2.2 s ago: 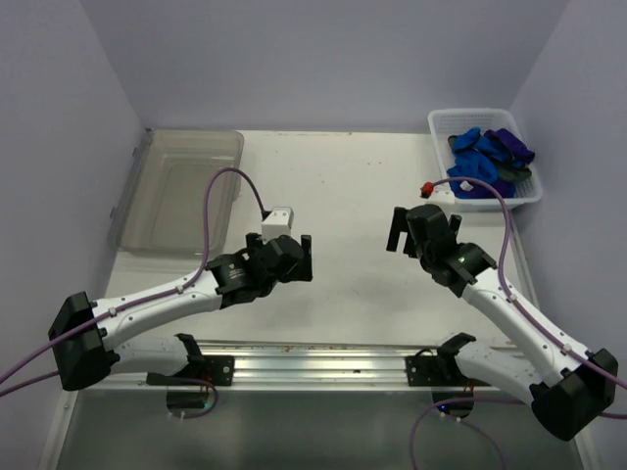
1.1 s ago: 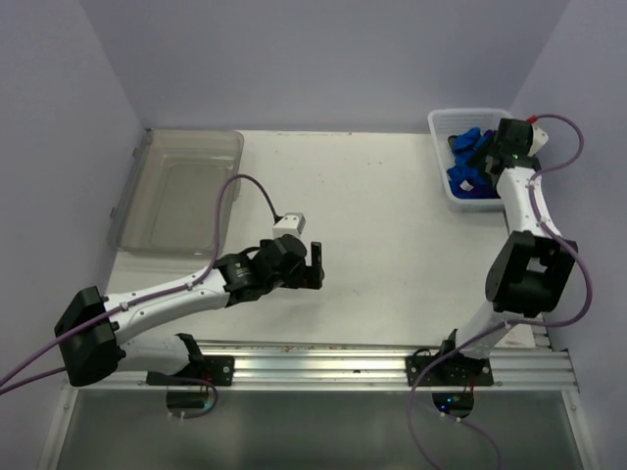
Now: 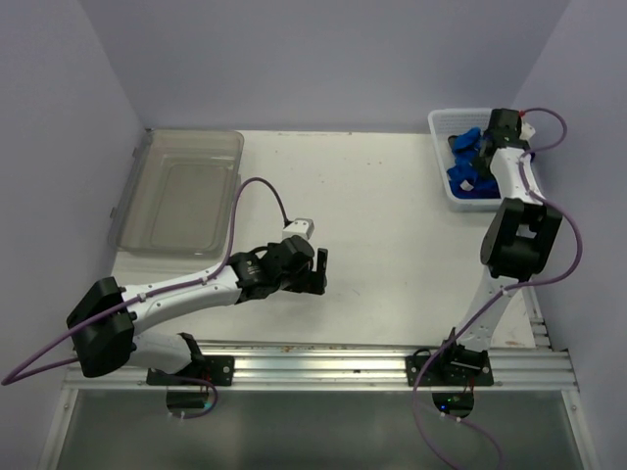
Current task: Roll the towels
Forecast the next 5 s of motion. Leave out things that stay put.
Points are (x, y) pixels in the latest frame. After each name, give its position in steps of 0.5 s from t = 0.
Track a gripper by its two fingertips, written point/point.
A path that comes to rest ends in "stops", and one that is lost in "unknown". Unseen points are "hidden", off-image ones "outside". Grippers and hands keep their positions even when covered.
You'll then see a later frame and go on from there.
blue towel: (474, 160) (477, 154) (428, 153) (373, 198) (352, 248) (359, 256) stops
robot's left gripper: (292, 277)/(325, 282) (289, 280)/(322, 285) (283, 281)/(316, 283) (246, 258)/(281, 253) (263, 256)/(298, 254) (322, 231)/(342, 232) (330, 223)/(347, 226) (329, 225)/(345, 228) (334, 225)/(338, 226) stops
robot's right gripper: (482, 172)/(482, 172) (502, 131)/(502, 131) (469, 60)/(469, 60) (362, 173)/(362, 173) (386, 266)/(402, 271) (398, 274)/(410, 277) (400, 271)/(412, 275) (399, 274)/(412, 278) stops

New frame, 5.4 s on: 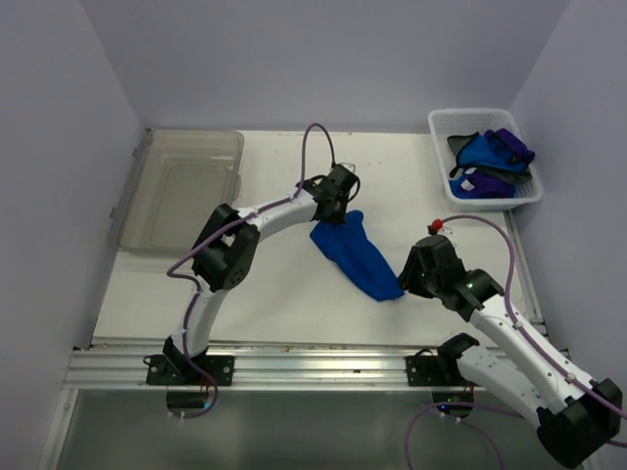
blue towel: (358, 255) (345, 249) (343, 249) (343, 250) (343, 250) (343, 250) (343, 251) (343, 251) (343, 246) (348, 212) (352, 181)
robot's left gripper: (336, 221)/(336, 221) (335, 205)/(335, 205) (335, 214)/(335, 214) (336, 215)/(336, 215) (337, 216)/(337, 216) (335, 219)/(335, 219) (334, 221)/(334, 221) (335, 221)/(335, 221) (333, 220)/(333, 220) (321, 150)/(321, 150) (291, 169)/(291, 169)
robot's right gripper: (398, 280)/(409, 283) (388, 286)/(401, 291) (380, 282)/(391, 287) (381, 283)/(392, 288) (384, 285)/(388, 288) (390, 283)/(390, 283) (387, 284)/(395, 290) (385, 286)/(389, 288) (391, 282)/(391, 282) (404, 188)/(404, 188) (417, 187)/(417, 187)

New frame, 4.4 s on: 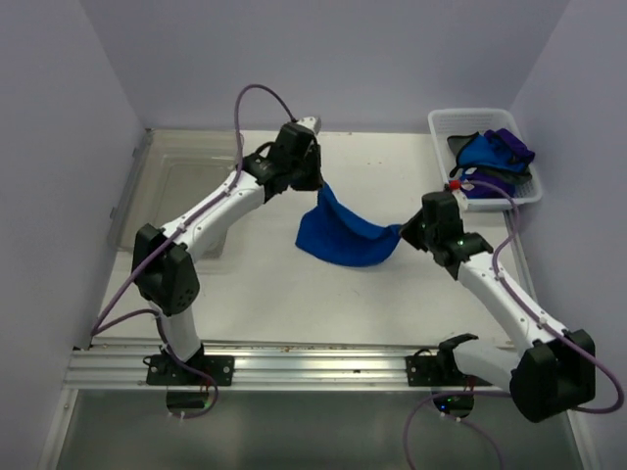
blue towel: (345, 234) (356, 153) (343, 245) (336, 268) (330, 278) stops
robot's left gripper: (323, 184)/(323, 184) (296, 135)/(296, 135) (278, 283)/(278, 283) (278, 299)/(278, 299) (268, 317)/(268, 317) stops
robot's right gripper: (400, 230)/(400, 230) (420, 155)/(420, 155) (403, 285)/(403, 285) (404, 304)/(408, 307) (398, 281)/(405, 283) (385, 315)/(398, 321) (382, 322)/(391, 326) (376, 324)/(386, 328) (375, 326)/(378, 327) (379, 323)/(391, 327) (376, 328)/(387, 329)

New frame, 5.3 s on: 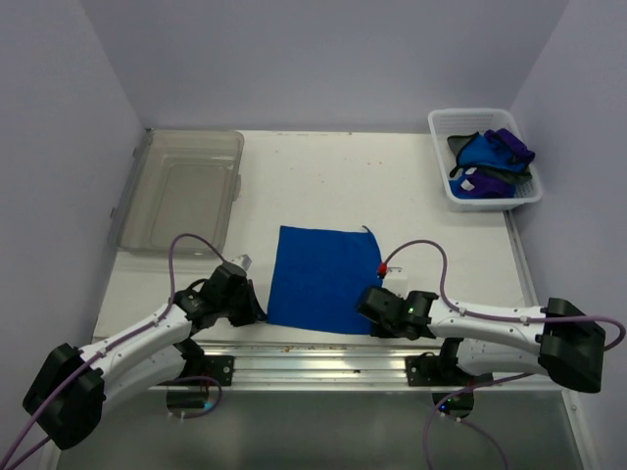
blue towel: (328, 280) (329, 272) (330, 263) (329, 260) (322, 271) (326, 239) (331, 199) (331, 211) (329, 246) (324, 241) (323, 218)
robot's left gripper: (266, 318)/(266, 318) (265, 318)/(265, 318) (275, 242)/(275, 242) (251, 243)/(251, 243) (255, 238)/(255, 238) (274, 199)/(274, 199) (273, 183)/(273, 183) (244, 151)/(244, 151) (243, 198)/(243, 198) (271, 211)/(271, 211) (268, 185)/(268, 185)
robot's right gripper: (374, 328)/(384, 328) (379, 327)/(379, 327) (385, 257)/(385, 257) (413, 249)/(413, 249) (399, 243)/(399, 243) (381, 198)/(381, 198) (384, 175)/(384, 175) (429, 163)/(429, 163) (428, 203)/(428, 203) (380, 197)/(380, 197) (378, 184)/(378, 184)

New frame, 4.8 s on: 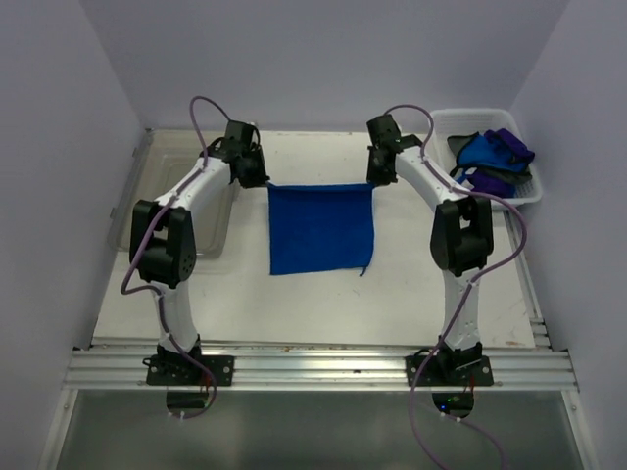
blue towel: (320, 228) (329, 198) (317, 235) (260, 266) (241, 268) (251, 257) (251, 257) (263, 256) (316, 222) (328, 218) (315, 261)
robot's left gripper: (268, 185)/(268, 185) (261, 169)/(261, 169) (251, 191)/(251, 191) (263, 206)/(263, 206) (264, 210)/(264, 210) (255, 202)/(255, 202) (254, 202)/(254, 202) (251, 204)/(251, 204) (271, 165)/(271, 165) (273, 260)/(273, 260) (267, 278)/(267, 278)
robot's right gripper: (377, 184)/(377, 184) (403, 171)/(403, 171) (441, 201)/(441, 201) (422, 220)/(422, 220) (324, 248)/(331, 247) (271, 292)/(285, 287) (267, 284)/(277, 282) (300, 278)/(300, 278) (376, 185)/(376, 185) (392, 269)/(400, 270) (374, 296)/(389, 300)

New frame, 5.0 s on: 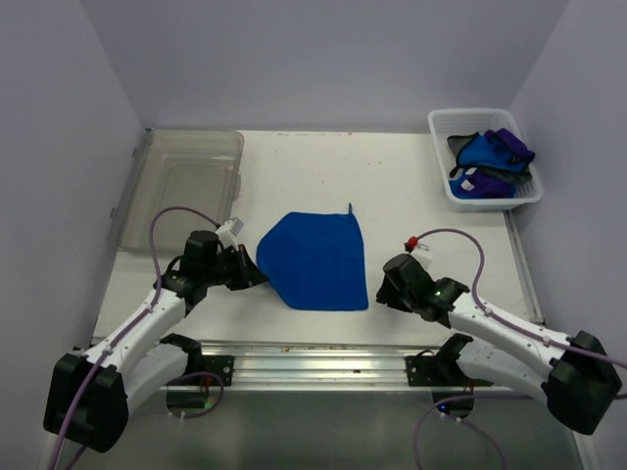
blue towel: (315, 261) (315, 261) (315, 261) (315, 261) (315, 261) (324, 248) (327, 255) (324, 257) (331, 245) (328, 226) (326, 231)
robot's left gripper: (267, 278)/(267, 278) (266, 277)/(266, 277) (266, 277)/(266, 277) (266, 277)/(266, 277) (266, 277)/(266, 277) (266, 246)/(266, 246) (250, 222)/(250, 222) (245, 227)/(245, 227) (272, 208)/(272, 208) (276, 181)/(276, 181) (278, 220)/(278, 220)
robot's right gripper: (377, 295)/(391, 299) (352, 298)/(367, 301) (353, 301)/(364, 301) (358, 304)/(370, 305) (364, 303)/(364, 303) (378, 267)/(378, 267) (412, 233)/(412, 233) (415, 229)/(415, 229) (381, 198)/(381, 198) (366, 169)/(366, 169) (380, 216)/(380, 216)

